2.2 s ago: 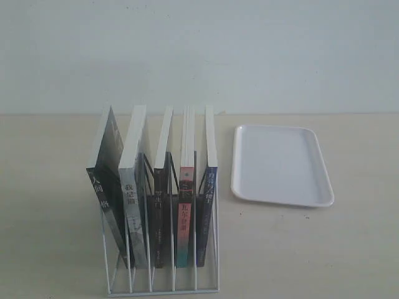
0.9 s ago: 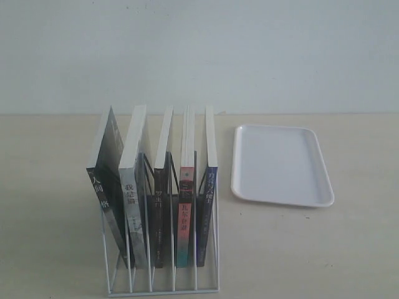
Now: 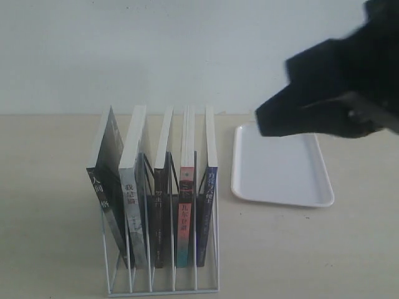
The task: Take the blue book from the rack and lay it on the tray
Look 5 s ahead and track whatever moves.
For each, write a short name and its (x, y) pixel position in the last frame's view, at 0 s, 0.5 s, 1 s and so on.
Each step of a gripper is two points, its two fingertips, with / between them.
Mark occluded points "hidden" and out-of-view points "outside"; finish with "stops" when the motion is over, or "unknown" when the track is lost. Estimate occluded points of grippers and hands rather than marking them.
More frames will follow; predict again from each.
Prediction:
grey-white book: (133, 183) (133, 183) (133, 183) (133, 183) (134, 183) (135, 183) (140, 172) (141, 146) (137, 152) (134, 175) (133, 201)
robot's right gripper: (269, 123)/(270, 123) (149, 105)/(149, 105) (117, 114)/(133, 110) (106, 124)/(139, 117) (118, 127)/(148, 121) (130, 136)/(145, 133) (132, 123)/(148, 120) (136, 87)/(153, 86) (132, 87)/(149, 86) (129, 127)/(146, 125) (123, 132)/(157, 127)

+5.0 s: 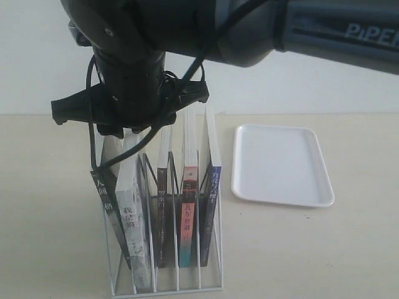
thin dark brown book: (163, 183) (163, 183) (163, 183) (164, 183) (163, 176) (159, 158) (156, 140) (167, 189) (171, 202) stops
robot's right gripper: (123, 132)/(157, 127) (150, 102)/(185, 94) (158, 129)/(180, 122) (155, 137)/(181, 130) (164, 141)/(172, 139) (164, 122)/(173, 120) (145, 88)/(155, 86) (158, 139)/(168, 137) (148, 132)/(181, 124) (188, 96)/(221, 87) (204, 129)/(234, 122)

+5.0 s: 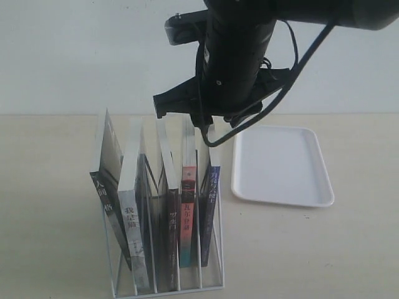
blue book with orange moon: (210, 182) (212, 181) (214, 181) (218, 161) (267, 82) (332, 38) (328, 56) (308, 87) (289, 112) (278, 125) (282, 127)
robot's right gripper: (204, 129)/(234, 122) (201, 152)/(228, 144) (207, 150)/(218, 147) (212, 115)/(221, 113) (249, 34)/(261, 33) outside outside (311, 66)/(316, 58) (275, 124)/(276, 117) (273, 123)/(273, 116) (278, 123)/(278, 117)

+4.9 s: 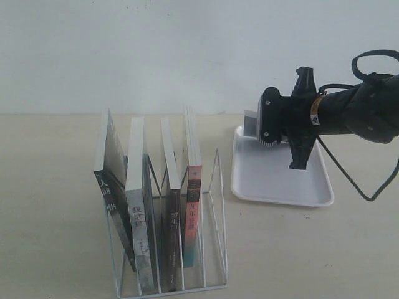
blue book with orange moon: (282, 127) (281, 131) (282, 130) (281, 140) (280, 161) (279, 166) stops
robot's right gripper: (278, 124)/(279, 117) (277, 134)/(280, 106) (281, 134)/(289, 96) (294, 98)/(306, 54) (371, 22)/(374, 19) (389, 60)/(391, 60) (389, 61)/(390, 61) (386, 54)/(387, 53) (333, 142)/(334, 142) (363, 225)/(364, 226) outside

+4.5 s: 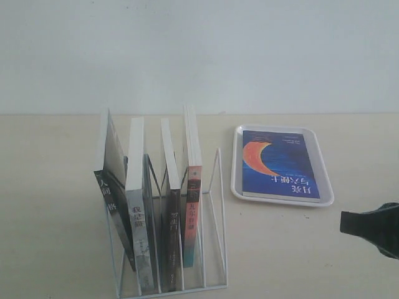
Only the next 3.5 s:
robot's right gripper: (363, 225)/(364, 226) outside outside outside outside outside stops

